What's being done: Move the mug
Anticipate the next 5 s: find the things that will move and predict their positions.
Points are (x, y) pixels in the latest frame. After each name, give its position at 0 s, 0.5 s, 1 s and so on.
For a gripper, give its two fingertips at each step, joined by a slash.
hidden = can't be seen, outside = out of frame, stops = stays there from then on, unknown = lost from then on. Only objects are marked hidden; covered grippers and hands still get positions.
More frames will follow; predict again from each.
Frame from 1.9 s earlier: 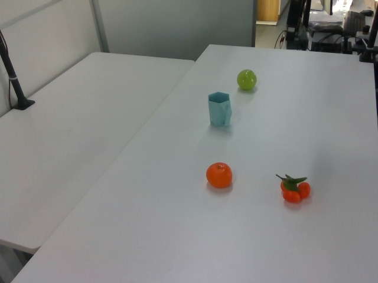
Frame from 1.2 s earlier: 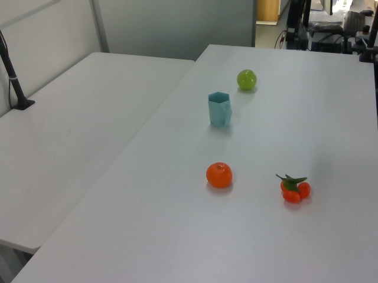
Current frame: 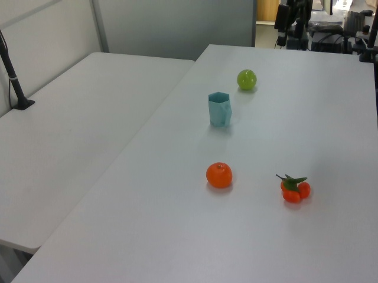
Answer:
light blue hexagonal mug: (220, 110) (220, 110) (220, 110) (220, 110) (220, 110) (220, 110) (218, 108) (216, 107) (215, 106) (212, 104) (211, 102)
gripper: (296, 39)/(280, 46) (272, 54)/(251, 60) (251, 76)/(231, 81) (241, 98)/(222, 104) (237, 109)/(218, 117) (234, 115)/(221, 120) (230, 117)/(223, 120) (230, 117)/(224, 120) (226, 115)/(221, 118) (227, 112)/(221, 115) (223, 109)/(219, 111)

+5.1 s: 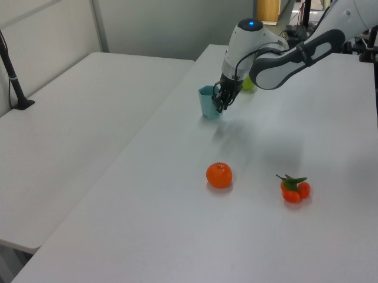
light blue hexagonal mug: (211, 102) (210, 94) (217, 72) (240, 62) (275, 76) (297, 98) (302, 112) (299, 117) (306, 118) stops
gripper: (223, 108)/(219, 111) (222, 101)/(218, 103) (228, 76)/(224, 78) (256, 64)/(252, 66) (293, 72)/(292, 75) (319, 95)/(318, 98) (318, 113)/(317, 116) (316, 117)/(315, 121) (324, 118)/(322, 127) (325, 100)/(321, 113) (322, 41)/(317, 52)

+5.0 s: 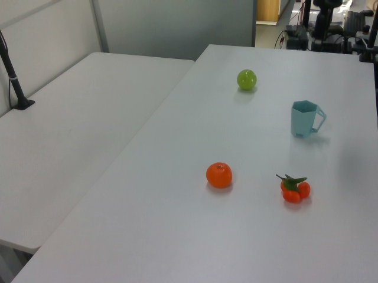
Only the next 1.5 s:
gripper: (322, 39)/(317, 49) (319, 31)/(308, 40) (291, 35)/(285, 43) (291, 33)/(285, 42)

